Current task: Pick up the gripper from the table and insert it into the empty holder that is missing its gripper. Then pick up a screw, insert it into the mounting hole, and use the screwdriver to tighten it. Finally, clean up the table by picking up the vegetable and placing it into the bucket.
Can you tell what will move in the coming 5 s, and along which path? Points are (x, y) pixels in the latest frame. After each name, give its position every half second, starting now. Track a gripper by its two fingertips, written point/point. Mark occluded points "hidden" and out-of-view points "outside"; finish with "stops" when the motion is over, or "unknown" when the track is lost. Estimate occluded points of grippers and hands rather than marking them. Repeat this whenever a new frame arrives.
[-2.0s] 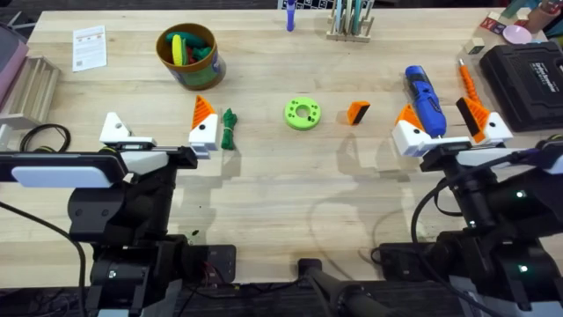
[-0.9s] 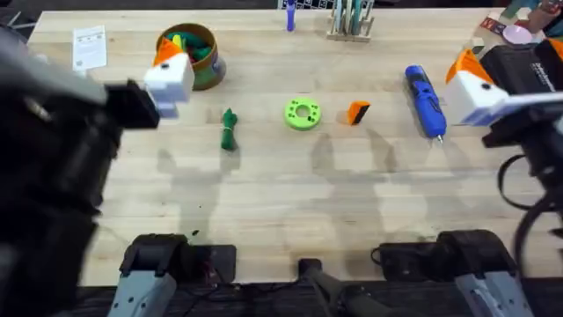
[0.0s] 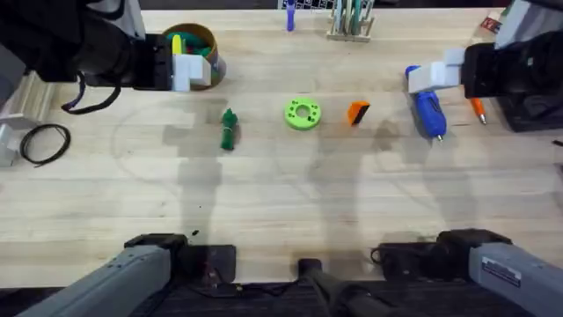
robot's left gripper: (142, 77)/(195, 77) (156, 90)/(207, 90) (197, 119)/(238, 118) (208, 126)/(246, 124) (213, 133)/(247, 131) (234, 131)/(234, 131) (228, 121)/(228, 121) (215, 83)/(215, 83) (209, 78)/(214, 78) (186, 83)/(235, 78) (182, 118)/(231, 114)

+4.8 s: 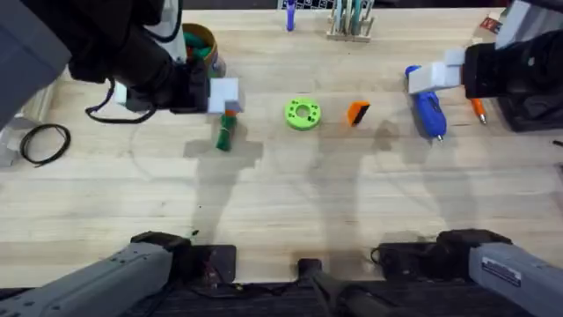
robot's left gripper: (181, 113)/(230, 109) (186, 100)/(234, 95) (175, 96)/(222, 90) (183, 90)/(229, 96) (224, 107)/(263, 134) (257, 131)/(285, 173) stops
robot's right gripper: (416, 85)/(466, 83) (416, 85)/(466, 83) (416, 85)/(466, 83) (416, 85)/(466, 83) (416, 85)/(466, 83) (416, 85)/(466, 83) (416, 85)/(466, 83) (416, 85)/(466, 83) (416, 85)/(465, 83) (405, 99)/(452, 95) (362, 98)/(405, 87)

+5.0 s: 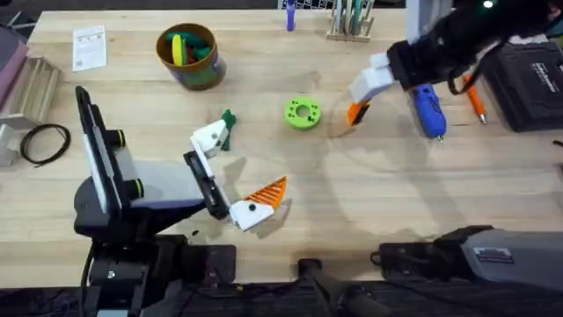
orange gripper finger with black pad: (358, 113) (358, 113) (358, 113) (358, 113) (353, 106) (333, 73) (311, 47) (288, 57) (266, 108) (250, 142) (241, 146)
robot's right gripper: (362, 98)/(405, 87) (349, 106)/(388, 97) (349, 110)/(382, 103) (351, 109)/(371, 106) (362, 108)/(362, 108) (362, 74)/(362, 74) (317, 41)/(317, 41) (309, 50)/(309, 50) (283, 109)/(283, 109) (268, 141)/(268, 141) (258, 139)/(258, 139)

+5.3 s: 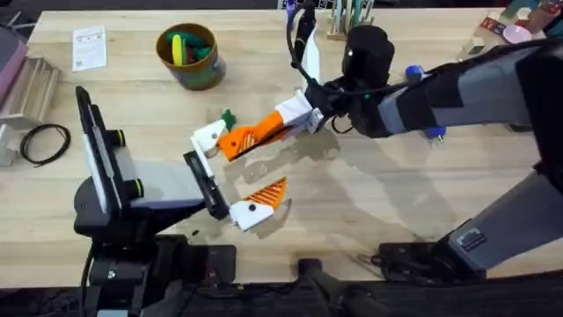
orange gripper finger with black pad: (238, 143) (235, 143) (230, 138) (220, 135) (224, 136) stops
robot's right gripper: (257, 136)/(257, 136) (251, 134)/(251, 134) (243, 128)/(243, 128) (230, 123)/(230, 123) (230, 124)/(230, 124) (220, 108)/(230, 127) (279, 70)/(295, 94) (308, 81)/(343, 79) (300, 112)/(332, 100) (293, 119)/(319, 109) (299, 118)/(313, 113)

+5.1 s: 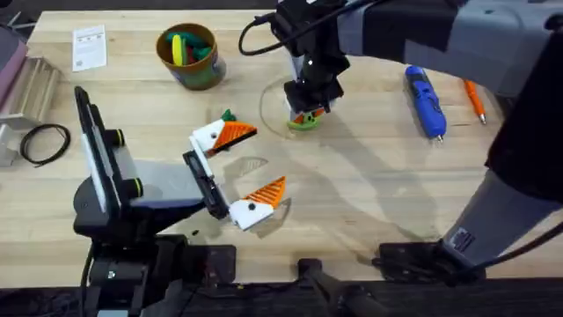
robot's right gripper: (301, 117)/(312, 114) (305, 118)/(311, 116) (309, 117)/(309, 117) (312, 98)/(312, 98) (293, 54)/(293, 54) (231, 78)/(231, 78) (218, 112)/(218, 112) (213, 120)/(213, 120) (210, 124)/(210, 124) (212, 126)/(212, 126) (213, 128)/(213, 128)

